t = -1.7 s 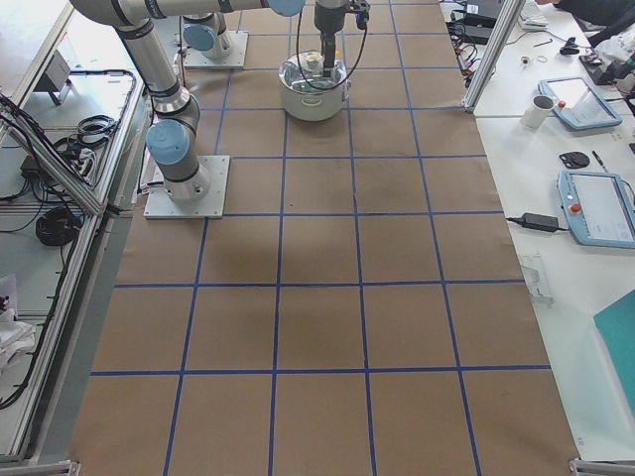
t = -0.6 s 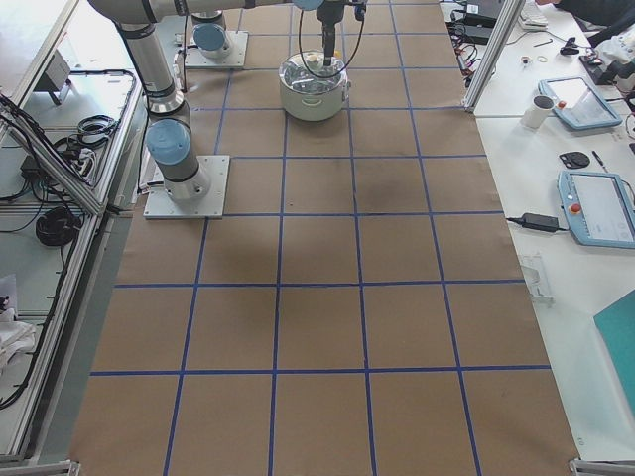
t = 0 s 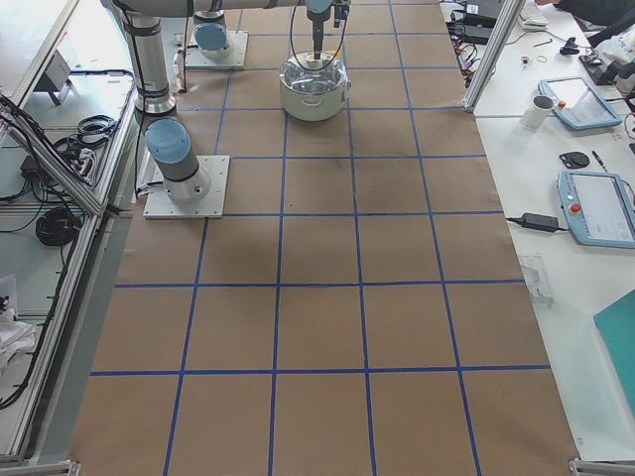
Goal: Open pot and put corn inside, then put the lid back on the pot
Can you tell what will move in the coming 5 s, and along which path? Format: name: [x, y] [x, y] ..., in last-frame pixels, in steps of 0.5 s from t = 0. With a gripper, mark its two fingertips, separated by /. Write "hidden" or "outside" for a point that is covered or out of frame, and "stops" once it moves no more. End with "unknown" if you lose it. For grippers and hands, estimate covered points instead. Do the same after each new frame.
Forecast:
glass pot lid: [313, 70] [313, 70] [313, 70] [313, 69] [313, 56] [318, 56] [332, 75] [330, 84] [320, 89] [323, 89] [325, 88]
yellow corn cob: [325, 56] [325, 56] [325, 56] [325, 55] [325, 54] [326, 44] [328, 20] [320, 19] [308, 27] [304, 43] [303, 59]
robot's left gripper: [336, 20]/[335, 29] [334, 32]/[333, 41] [329, 38]/[328, 47] [321, 46]/[320, 56] [319, 55]/[319, 63] [319, 57]/[319, 62] [324, 25]/[324, 28] outside [316, 27]/[317, 31] [313, 58]/[314, 62] [309, 69]/[310, 73]
robot's right gripper: [317, 46]/[317, 60] [311, 56]/[310, 70] [313, 57]/[311, 70] [313, 60]/[312, 68] [312, 50]/[311, 58] [320, 42]/[319, 51] [336, 63]/[336, 74] [325, 73]/[325, 84] [321, 75]/[321, 85] [326, 73]/[326, 83] [327, 73]/[327, 83]

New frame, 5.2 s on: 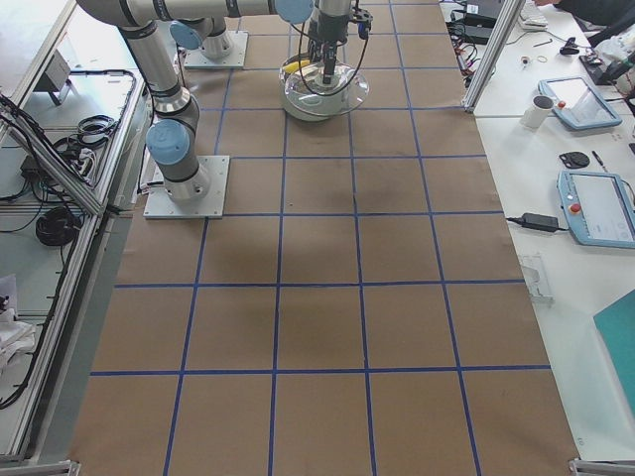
glass pot lid: [326, 87] [326, 86] [326, 84] [325, 81] [321, 72] [318, 62] [314, 66] stops
yellow corn cob: [303, 64] [306, 72] [310, 79] [314, 85] stops
robot's left gripper: [308, 70]/[310, 75] [312, 72]/[314, 79] [314, 67]/[318, 81] [319, 44]/[321, 56] outside outside outside stops
robot's right gripper: [327, 73]/[327, 83] [327, 74]/[327, 83] [328, 74]/[328, 83] [325, 67]/[325, 76] [323, 48]/[323, 57] [319, 50]/[317, 58] [314, 56]/[313, 64] [314, 58]/[312, 66] stops

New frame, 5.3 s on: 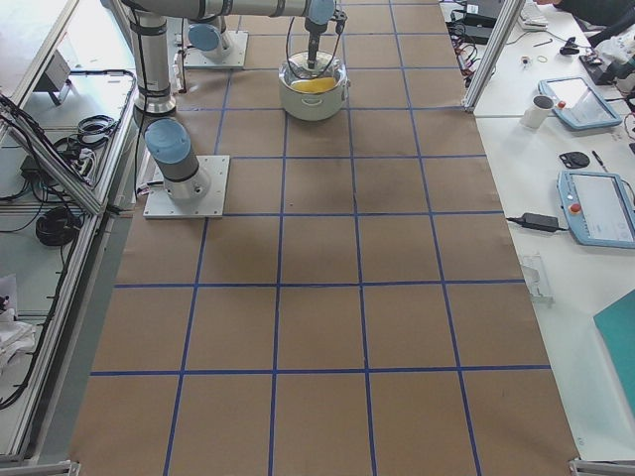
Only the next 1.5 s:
robot's right gripper: [313, 57]/[311, 69] [321, 42]/[319, 58] [338, 47]/[338, 66] [333, 56]/[336, 75]

